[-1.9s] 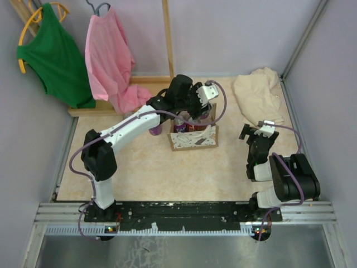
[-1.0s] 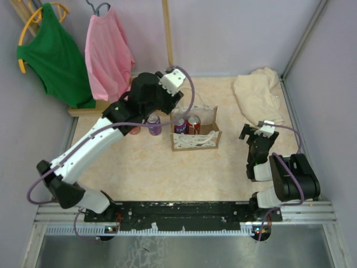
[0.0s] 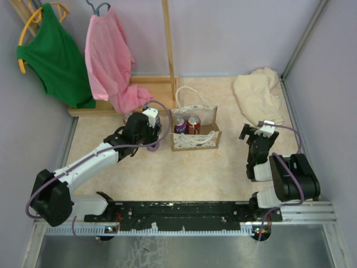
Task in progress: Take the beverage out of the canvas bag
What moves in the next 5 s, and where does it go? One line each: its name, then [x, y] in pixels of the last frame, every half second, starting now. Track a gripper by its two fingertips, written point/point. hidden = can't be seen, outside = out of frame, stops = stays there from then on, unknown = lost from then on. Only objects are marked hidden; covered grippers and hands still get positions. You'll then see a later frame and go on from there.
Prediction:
robot's left gripper: [145, 132]/[157, 137] [145, 135]/[157, 139] [141, 134]/[159, 140] [140, 116]/[159, 122] [161, 96]/[176, 106] [189, 98]/[198, 111] [192, 108]/[200, 120] [193, 112]/[200, 124] [191, 116]/[199, 128] stops

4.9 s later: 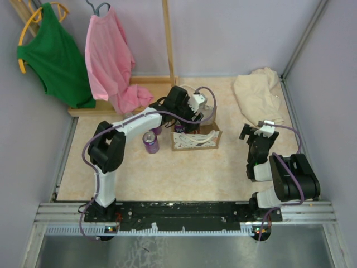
red cola can: [194, 126] [193, 125] [192, 124] [191, 117] hidden hidden [129, 123] [129, 133] [130, 138] stops
robot's left gripper: [191, 117]/[199, 128] [192, 117]/[199, 127] [190, 117]/[197, 126] [190, 105]/[198, 116] [185, 92]/[194, 104] [153, 82]/[166, 92] [122, 114]/[137, 118] [120, 132]/[134, 133] [122, 132]/[136, 132] stops

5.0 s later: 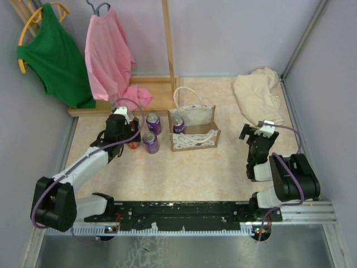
purple soda can: [178, 127] [178, 127] [178, 127] [178, 127] [178, 127] [178, 127] [177, 127] [176, 127] [178, 127] [183, 127] [189, 125]
robot's left gripper: [121, 133]/[138, 133] [118, 123]/[137, 122] [150, 104]/[166, 111] [190, 108]/[191, 109] [184, 120]/[189, 124] [175, 114]/[190, 125] [173, 116]/[188, 126] [174, 120]/[188, 129] [177, 121]/[187, 128] [180, 122]/[189, 129] [186, 116]/[195, 125]

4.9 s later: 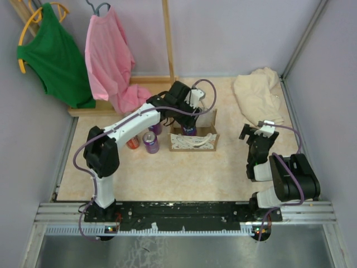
red cola can: [131, 138] [131, 138] [131, 138] [131, 138] [131, 138] [131, 138] [133, 140] [136, 143] [137, 144] stops
purple soda can: [189, 127] [190, 113] [176, 100] [135, 101] [114, 119] [115, 131] [120, 133] [128, 130] [133, 130] [135, 131] [137, 132]
robot's left gripper: [186, 118]/[195, 126] [185, 102]/[195, 112] [171, 88]/[182, 99] [134, 88]/[148, 96] [105, 113]/[120, 115] [106, 124]/[119, 124] [114, 128]/[127, 128] [125, 127]/[137, 129] [127, 127]/[140, 129] [129, 128]/[146, 131] [128, 116]/[147, 119]

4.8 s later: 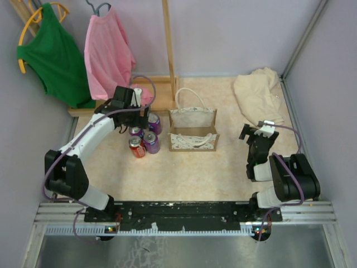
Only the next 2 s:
robot's left gripper: [130, 123]/[148, 125] [122, 102]/[142, 104] [115, 96]/[136, 98] [83, 87]/[109, 87] [35, 111]/[61, 97]

